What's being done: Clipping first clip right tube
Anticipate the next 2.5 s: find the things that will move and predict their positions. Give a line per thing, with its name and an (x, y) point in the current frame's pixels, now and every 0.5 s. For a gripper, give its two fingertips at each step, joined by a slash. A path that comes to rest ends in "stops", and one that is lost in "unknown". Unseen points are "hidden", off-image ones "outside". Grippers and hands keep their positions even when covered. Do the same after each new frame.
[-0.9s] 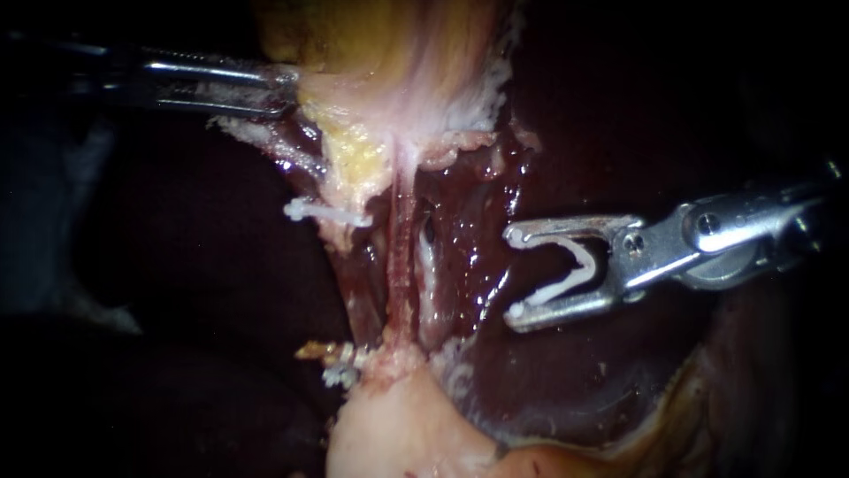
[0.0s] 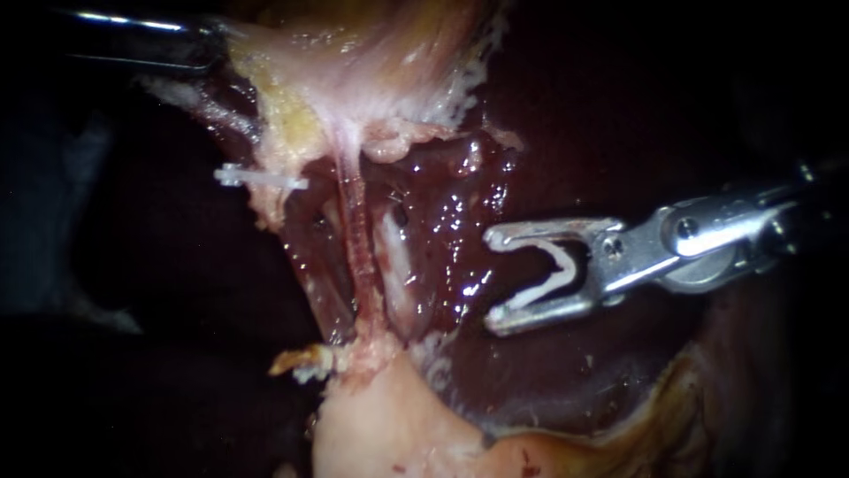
white surgical clip: (535, 276) (442, 289) (383, 309) (366, 324) (362, 333) (358, 340)
right gripper: (487, 236)/(488, 324) (404, 255)/(397, 334) (344, 284)/(335, 355) (321, 309)/(315, 364) (313, 329)/(310, 363) (306, 345)/(306, 362)

